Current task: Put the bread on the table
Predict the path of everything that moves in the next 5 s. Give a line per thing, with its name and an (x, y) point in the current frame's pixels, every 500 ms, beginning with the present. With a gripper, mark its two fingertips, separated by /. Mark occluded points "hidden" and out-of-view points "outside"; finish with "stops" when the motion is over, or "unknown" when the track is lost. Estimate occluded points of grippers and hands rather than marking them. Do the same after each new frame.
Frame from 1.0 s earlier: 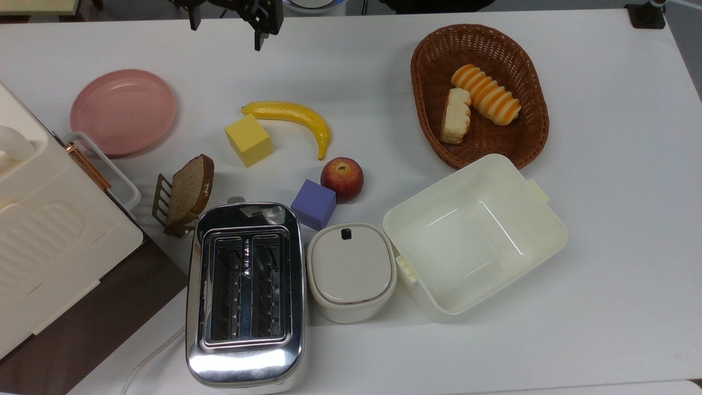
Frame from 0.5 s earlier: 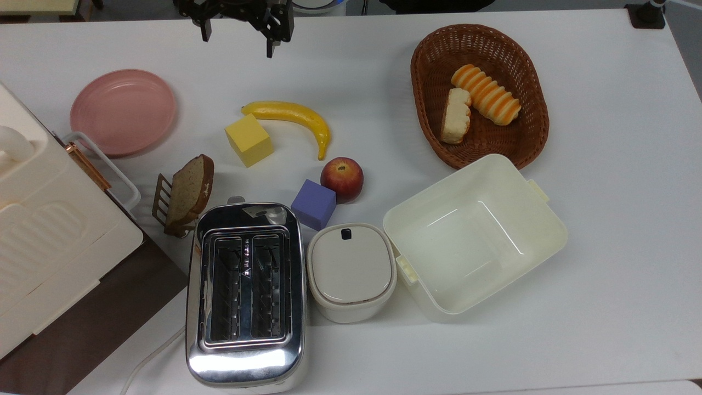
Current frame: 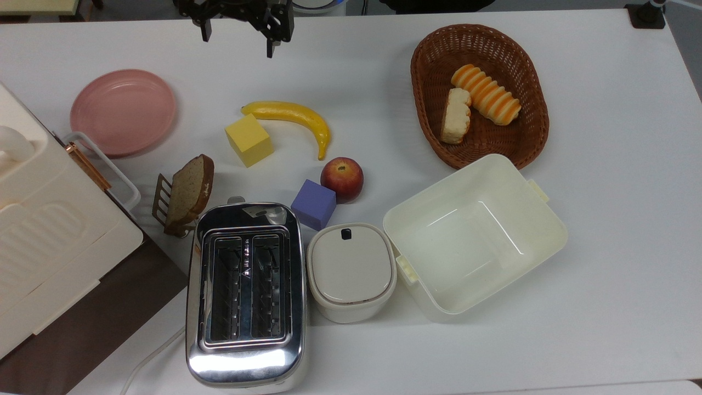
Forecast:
gripper: (211, 40)/(268, 54) (243, 57)/(297, 66) (344, 73)/(398, 73) (405, 69)/(455, 65) (444, 95)/(491, 88) (446, 93)/(491, 87) (442, 105)/(486, 98) (435, 111)/(479, 105) (429, 117)/(472, 112) stops

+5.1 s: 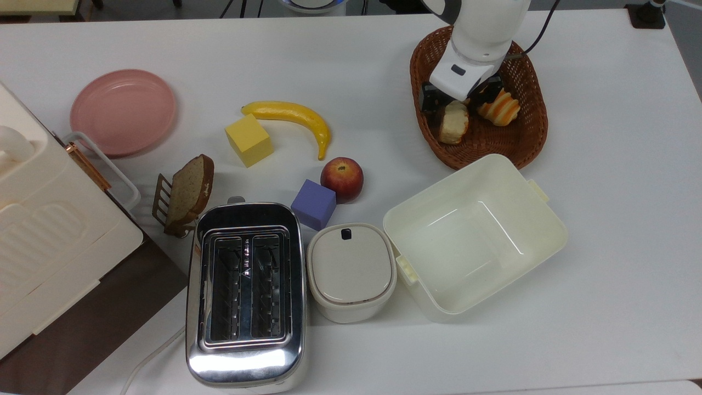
thick white bread slice: (454, 116) (451, 118) (450, 107) (397, 112) (382, 155) (385, 146) stops
gripper: (432, 119)/(470, 114) (446, 121)/(455, 119) (450, 106)/(456, 105) (395, 110)/(401, 110) (373, 110)/(403, 113) (359, 104)/(410, 108) (245, 58)/(299, 77) (182, 23)/(239, 43) (174, 23)/(230, 42) (199, 30)/(255, 42) (217, 34)/(273, 41)

